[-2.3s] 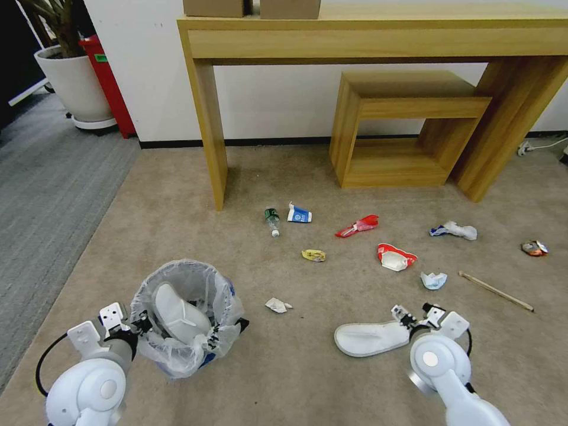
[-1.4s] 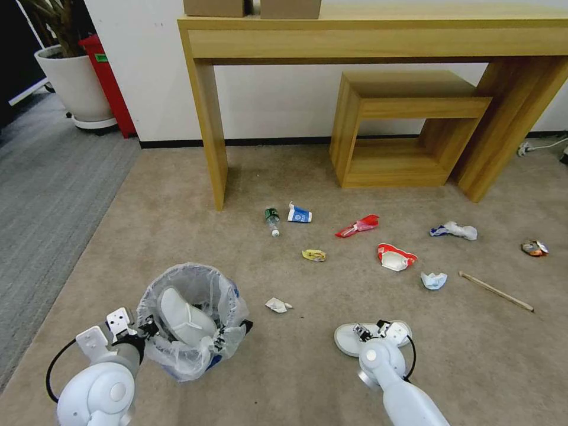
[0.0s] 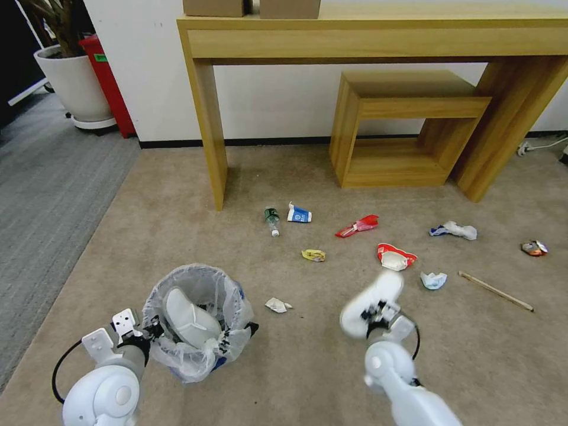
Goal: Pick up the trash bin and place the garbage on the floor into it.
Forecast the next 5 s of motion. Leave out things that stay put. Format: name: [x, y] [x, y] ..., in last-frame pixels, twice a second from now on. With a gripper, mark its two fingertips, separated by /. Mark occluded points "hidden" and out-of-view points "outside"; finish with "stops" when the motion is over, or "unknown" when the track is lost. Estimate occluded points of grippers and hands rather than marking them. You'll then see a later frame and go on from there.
white slipper: [371, 304] [341, 193] [229, 182] [186, 247] [183, 268] [180, 288] [198, 308] [200, 314] [199, 316] [196, 318] [192, 320]
robot's right gripper: [372, 305]/[372, 305] [328, 196]/[327, 196] [234, 209]/[234, 209] [196, 263]/[196, 263] [193, 288]/[192, 288] [199, 290]/[195, 297] [210, 261]/[191, 289] [247, 217]/[215, 244] [318, 180]/[285, 192] [332, 222]/[301, 224] [320, 287]/[289, 293]

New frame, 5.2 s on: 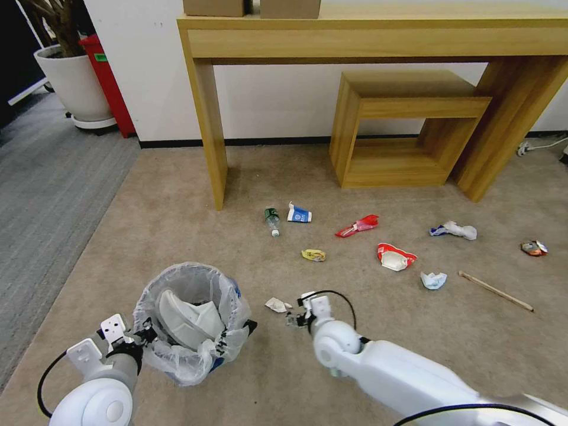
crumpled white paper: [279, 305] [279, 305] [279, 305] [279, 305] [278, 305] [277, 302] [279, 295] [288, 269] [260, 257] [212, 271] [193, 288]
robot's right gripper: [319, 302]/[289, 310] [294, 305]/[266, 315] [296, 307]/[270, 317] [291, 303]/[265, 314] [287, 302]/[267, 311] [283, 305]/[277, 308] [279, 306]/[279, 306] [288, 274]/[288, 274] [254, 240]/[254, 241] [213, 286]/[213, 286] [198, 298]/[198, 299]

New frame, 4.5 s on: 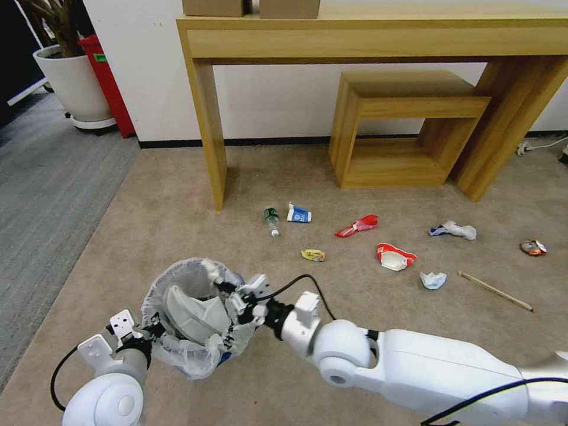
crumpled white paper: [212, 271] [193, 288] [209, 294] hidden hidden hidden hidden hidden hidden hidden hidden
yellow snack wrapper: [313, 255] [313, 255] [313, 255] [313, 255] [313, 255] [313, 255] [313, 255] [313, 256] [317, 272] [318, 287] [321, 310]
plastic bottle with green label: [272, 221] [272, 221] [272, 221] [272, 221] [272, 221] [272, 221] [272, 221] [272, 223] [273, 235] [272, 246] [272, 263]
robot's right gripper: [213, 286]/[213, 286] [198, 298]/[198, 299] [206, 296]/[196, 305] [222, 251]/[191, 268] [336, 152]/[300, 149] [431, 196]/[391, 189] [443, 227]/[401, 220] [446, 236]/[404, 230] [439, 236]/[397, 230] [434, 235]/[393, 230] [432, 236]/[391, 231]

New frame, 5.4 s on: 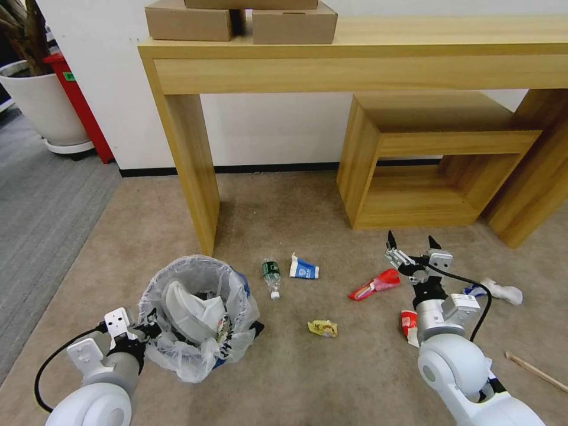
yellow snack wrapper: [323, 328] [325, 341] [325, 341] [325, 341] [325, 341] [325, 341] [325, 341] [325, 341] [326, 340] [328, 339] [323, 331]
robot's left gripper: [155, 311]/[155, 311] [155, 312]/[155, 312] [156, 313]/[156, 313] [155, 316]/[156, 316] [157, 317]/[157, 317] [156, 318]/[156, 318] [160, 320]/[160, 320] [157, 323]/[157, 323] stops
robot's right gripper: [430, 238]/[389, 232] [427, 235]/[386, 230] [426, 232]/[386, 227] [400, 258]/[366, 248] [396, 320]/[360, 312] [383, 311]/[353, 324] [370, 322]/[351, 346] [339, 318]/[321, 344] [334, 323]/[318, 347] [332, 330]/[323, 343] [328, 333]/[328, 334]

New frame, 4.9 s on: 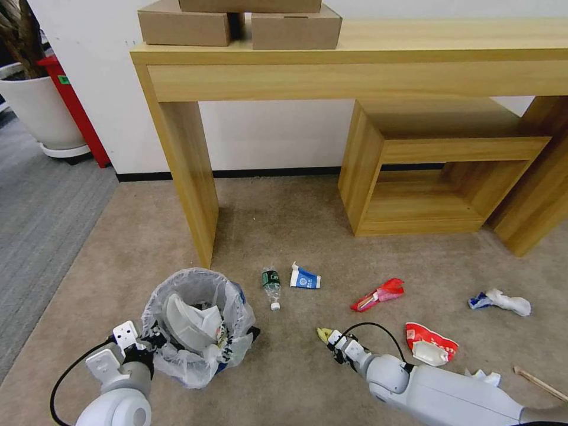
yellow snack wrapper: [329, 338] [299, 304] [269, 271] [209, 289] [211, 291] [207, 319] [209, 320] [206, 323] [202, 322] stops
robot's right gripper: [330, 335]/[328, 337] [317, 294]/[317, 294] [264, 276]/[264, 276] [212, 296]/[212, 296] [211, 297]/[211, 297] [213, 291]/[203, 305] [228, 249]/[198, 276] [305, 199]/[271, 209] [373, 205]/[338, 209] [370, 213]/[339, 217] [365, 214]/[332, 219]

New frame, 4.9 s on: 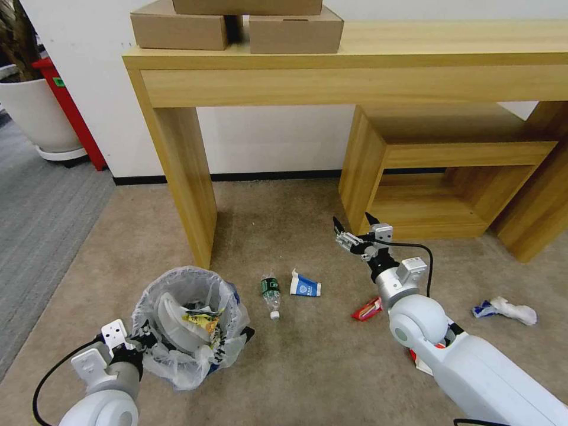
plastic bottle with green label: [271, 296] [272, 301] [271, 307] [271, 307] [271, 307] [271, 307] [271, 307] [271, 307] [272, 307] [273, 304] [278, 278]
robot's right gripper: [366, 214]/[333, 218] [359, 216]/[326, 222] [346, 224]/[313, 228] [322, 278]/[291, 284] [303, 309]/[273, 318] [298, 310]/[271, 320] [292, 310]/[269, 319] [287, 312]/[264, 322] [282, 316]/[266, 323] [280, 320]/[272, 323] [289, 286]/[281, 288]

